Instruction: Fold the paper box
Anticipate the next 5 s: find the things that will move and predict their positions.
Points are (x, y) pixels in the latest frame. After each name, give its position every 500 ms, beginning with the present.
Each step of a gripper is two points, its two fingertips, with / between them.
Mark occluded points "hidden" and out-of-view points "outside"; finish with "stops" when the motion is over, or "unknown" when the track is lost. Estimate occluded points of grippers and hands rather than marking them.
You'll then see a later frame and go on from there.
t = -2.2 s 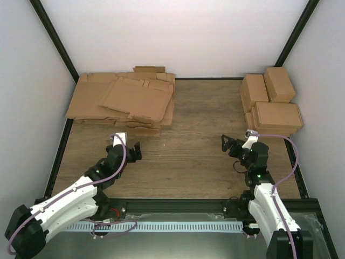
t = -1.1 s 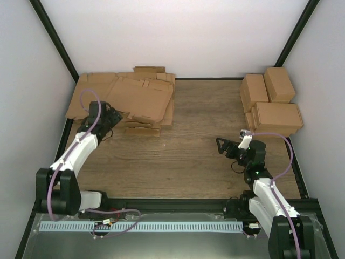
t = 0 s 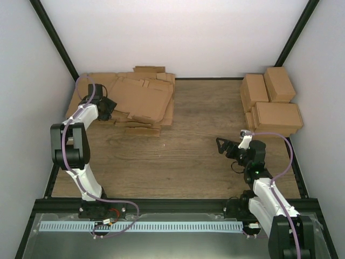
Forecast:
brown cardboard box blank: (137, 99) (137, 99) (138, 99) (140, 98) (139, 110) (137, 123) (137, 122) (137, 122) (137, 122) (142, 124) (152, 135)
robot's left gripper: (108, 113)/(112, 105) (110, 113)/(113, 105) (114, 108)/(115, 106) (115, 106)/(115, 105) (109, 94)/(109, 93) (124, 142)/(124, 141) (114, 148)/(122, 134) (132, 136)/(147, 131) (136, 135)/(153, 133) (133, 128)/(151, 127) (136, 105)/(156, 109)
robot's right gripper: (217, 139)/(230, 142) (217, 139)/(230, 142) (217, 139)/(230, 142) (217, 139)/(231, 142) (217, 139)/(231, 142) (218, 138)/(231, 142) (216, 138)/(229, 143) (188, 134)/(196, 139) (171, 124)/(177, 129) (174, 128)/(174, 128) (188, 136)/(188, 135)

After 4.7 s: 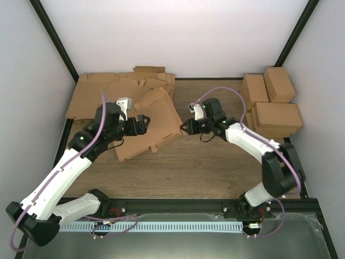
brown cardboard box blank: (147, 125) (157, 143) (159, 145) (160, 146) (158, 149) (161, 162) (161, 163) (161, 163) (163, 157) (166, 150) (168, 143)
robot's left gripper: (131, 120)/(149, 119) (159, 109)/(174, 125) (179, 103)/(178, 124) (183, 116)/(179, 129) (181, 117)/(179, 125) (179, 124)/(179, 125) (172, 117)/(175, 121) (154, 141)/(164, 143) (150, 159)/(159, 159) (152, 168)/(160, 166) (153, 144)/(163, 144)
robot's right gripper: (181, 128)/(181, 128) (192, 137)/(193, 136) (194, 137)/(195, 137) (193, 135)/(194, 135) (192, 133)/(194, 133) (191, 131)/(196, 129) (190, 142)/(199, 142) (188, 148)/(195, 147) (186, 149)/(193, 148) (187, 147)/(187, 147) (193, 131)/(193, 131)

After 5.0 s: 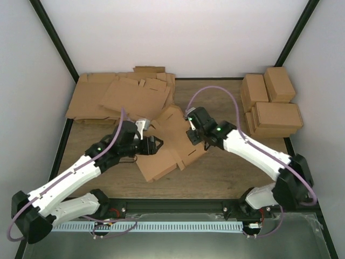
brown cardboard box blank: (168, 143) (179, 153) (180, 169) (176, 173) (176, 174) (178, 177) (181, 179) (182, 180) stops
robot's left gripper: (153, 142)/(163, 142) (144, 123)/(155, 123) (144, 125)/(157, 125) (152, 134)/(164, 143) (158, 144)/(164, 156) (161, 148)/(162, 149) (162, 148)/(162, 148) (162, 151)/(162, 151) stops
robot's right gripper: (193, 130)/(193, 130) (201, 127)/(201, 127) (185, 146)/(185, 145) (178, 143)/(178, 142) (178, 143)/(178, 143) (179, 145)/(178, 145) (180, 152)/(180, 144) (185, 124)/(203, 118) (190, 133)/(197, 139) (189, 138)/(193, 147) (184, 140)/(187, 147)

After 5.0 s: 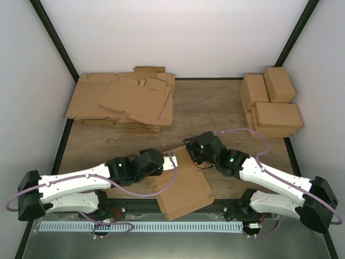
brown cardboard box blank: (182, 182) (185, 177) (179, 168) (182, 164) (183, 165) (183, 166) (183, 167) (182, 168) (183, 168) (184, 169) (185, 170)
robot's left gripper: (162, 154)/(162, 154) (162, 152)/(164, 160) (153, 124)/(171, 141) (153, 127)/(169, 137) (165, 141)/(175, 147) (169, 144)/(177, 149) (171, 145)/(178, 149) (169, 144)/(176, 147) (172, 147)/(175, 148) (174, 149)/(176, 151) (174, 150)/(177, 152)
robot's right gripper: (184, 140)/(187, 146) (184, 143)/(184, 143) (177, 137)/(177, 137) (181, 137)/(181, 137) (182, 139)/(182, 140) (183, 141)/(183, 141) (183, 142)/(183, 142) (182, 141)/(182, 142) (180, 141)/(181, 141) (183, 143)/(184, 144) (187, 145)/(190, 148)

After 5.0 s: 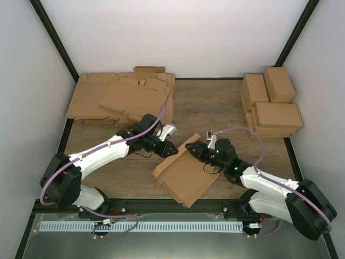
robot's left gripper: (174, 150)/(177, 152) (173, 150)/(177, 151) (172, 149)/(177, 151) (171, 148)/(178, 152) (170, 143)/(182, 150) (164, 144)/(174, 149) (147, 150)/(163, 156) (144, 152)/(157, 154) (145, 156)/(155, 157) (152, 159)/(153, 159) (162, 141)/(163, 141)
robot's right gripper: (186, 145)/(189, 148) (192, 147)/(199, 149) (201, 157)/(206, 159) (205, 159)/(206, 159) (204, 159)/(204, 159) (204, 159)/(204, 159) (204, 159)/(204, 159) (204, 159)/(204, 159) (203, 159)/(204, 159) (203, 158)/(204, 159) (202, 156)/(205, 157)

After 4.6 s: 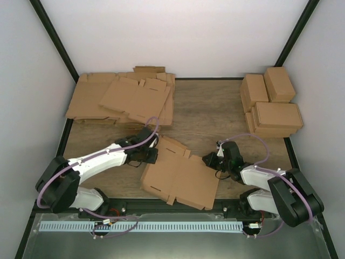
brown cardboard box blank: (180, 174) (179, 171) (179, 169) (179, 167) (180, 168) (182, 170) stops
robot's left gripper: (154, 156)/(154, 156) (162, 141)/(163, 141) (162, 140)/(163, 140) (163, 140)/(163, 140) (164, 138)/(164, 139) (170, 138)/(171, 138) (176, 142)/(176, 142) stops
robot's right gripper: (203, 158)/(204, 159) (202, 154)/(205, 155) (205, 146)/(205, 146) (197, 146)/(197, 146) (194, 150)/(194, 150) (195, 153)/(195, 153) (205, 147)/(208, 147) (206, 154)/(207, 154) (199, 155)/(199, 155) (207, 153)/(208, 153) (198, 153)/(198, 153)

